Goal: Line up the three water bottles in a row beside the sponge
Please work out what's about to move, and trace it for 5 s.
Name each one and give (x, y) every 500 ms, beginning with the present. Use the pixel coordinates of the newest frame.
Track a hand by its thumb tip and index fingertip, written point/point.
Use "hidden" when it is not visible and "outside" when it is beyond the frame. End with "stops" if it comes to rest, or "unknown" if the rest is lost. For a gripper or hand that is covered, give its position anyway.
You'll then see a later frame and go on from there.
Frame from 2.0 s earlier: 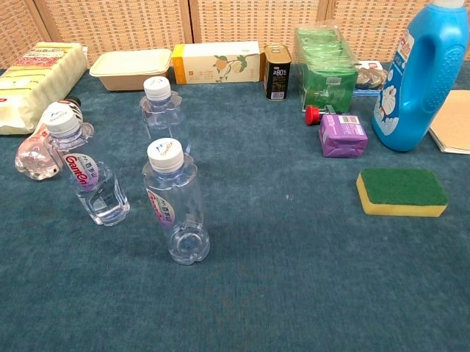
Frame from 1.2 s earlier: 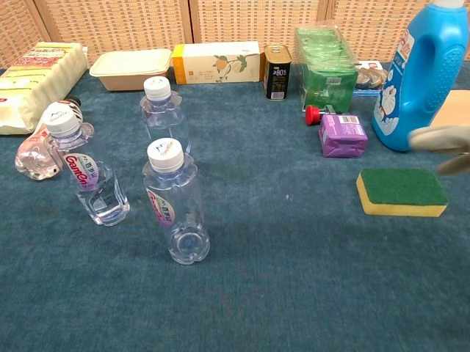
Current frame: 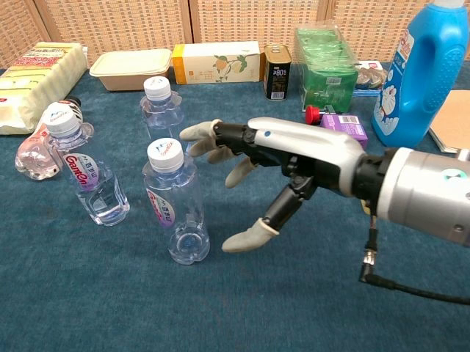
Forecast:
clear water bottle with white cap: (177, 203) (178, 216) (219, 179) (289, 153) (330, 149) (341, 152) (352, 150) stops
right robot hand: (222, 248)/(180, 135) (191, 236)/(173, 169) (228, 193)/(220, 138) (297, 164)/(292, 118) (340, 159)/(332, 116) (362, 161)/(346, 111) (418, 153)/(379, 88) outside outside outside outside

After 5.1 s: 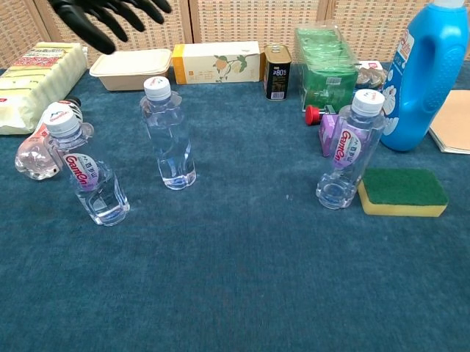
clear water bottle with white cap: (168, 134) (168, 134) (168, 134) (168, 134) (168, 133) (175, 127) (201, 118) (249, 128) (275, 141) (293, 147) (301, 150)
left robot hand: (112, 51)/(170, 11) (135, 96)/(181, 56) (157, 110)/(194, 66) (178, 127)/(206, 84) (171, 129)/(191, 100) (180, 119)/(193, 108) (203, 109)/(218, 98) (252, 126)/(271, 111) (282, 142)/(299, 126) (291, 144)/(316, 104) (299, 133)/(328, 74)

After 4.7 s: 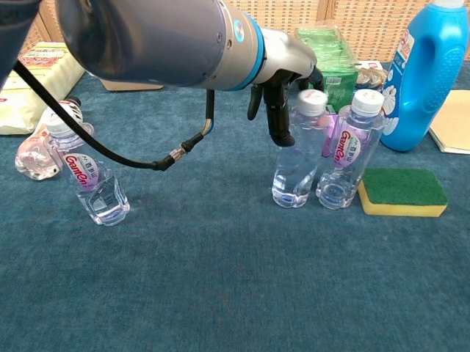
clear water bottle with white cap: (87, 168) (87, 168) (87, 168) (87, 168) (87, 168) (87, 168) (87, 168) (88, 167) (105, 153) (193, 137) (228, 144)
left robot hand: (292, 144)/(322, 88) (303, 126)/(332, 65) outside outside outside (10, 162)/(21, 73) (59, 195)/(89, 107) (102, 196)/(122, 134) (123, 175)/(134, 156) (211, 159)/(218, 134) (246, 162)/(249, 137)

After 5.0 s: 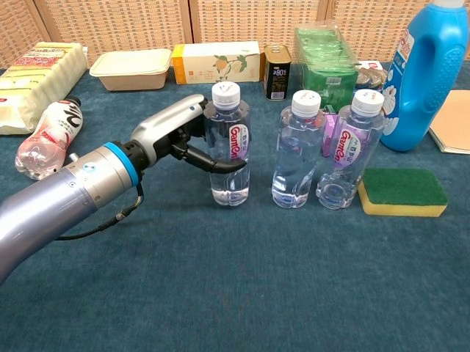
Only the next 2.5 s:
clear water bottle with white cap: (228, 144) (233, 149) (237, 153) (233, 152) stops
left robot hand: (246, 162)/(249, 137) (251, 168)/(252, 140) (254, 175)/(256, 140) (247, 181)/(261, 117) (223, 152)/(236, 69) (101, 89)/(109, 10)

